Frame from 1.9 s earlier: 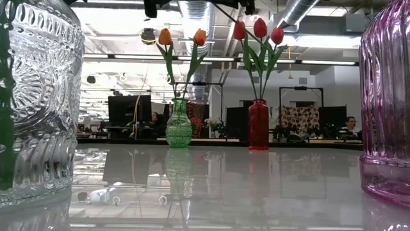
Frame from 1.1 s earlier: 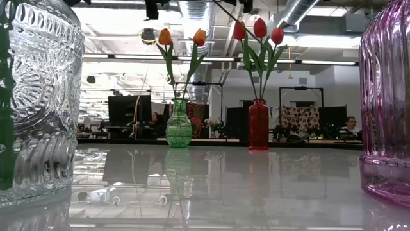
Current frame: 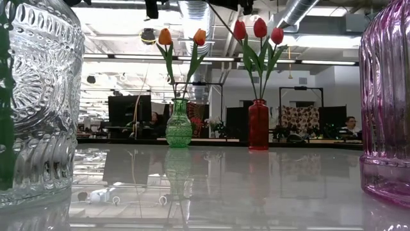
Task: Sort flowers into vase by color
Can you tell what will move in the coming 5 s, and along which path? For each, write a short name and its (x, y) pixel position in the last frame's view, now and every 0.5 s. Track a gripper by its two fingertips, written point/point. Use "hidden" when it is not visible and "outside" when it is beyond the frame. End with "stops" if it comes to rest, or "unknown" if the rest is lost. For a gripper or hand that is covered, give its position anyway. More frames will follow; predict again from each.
orange tulip with green stem: (222, 20) (211, 20) (194, 25) (179, 31) (178, 39) (177, 48) (175, 59) (170, 70) stops
robot's left gripper: outside outside outside (171, 2)/(171, 2) (171, 14)/(171, 14) (171, 21)/(171, 21) (180, 40)/(181, 40) (173, 33)/(177, 31) (165, 20)/(169, 18) (161, 18)/(168, 13) (129, 1)/outside
robot's right gripper: outside outside outside/(243, 0) (240, 1)/(241, 10) (240, 3)/(241, 11) (240, 3)/(241, 11) (240, 3)/(241, 11) (240, 3)/(241, 11) (239, 1)/(240, 10) (239, 0)/(240, 9) outside

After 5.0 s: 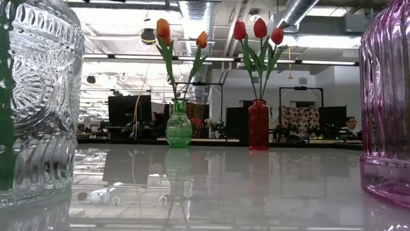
robot's left gripper: (129, 1)/outside (114, 14)/(114, 13) (104, 27)/(104, 27) (104, 41)/(104, 41) (111, 56)/(111, 55) (111, 57)/(111, 57) (112, 64)/(111, 64) stops
robot's right gripper: outside outside (305, 32)/(305, 32) (314, 56)/(314, 56) (317, 61)/(317, 62) (321, 61)/(320, 61) (318, 65)/(317, 66) stops

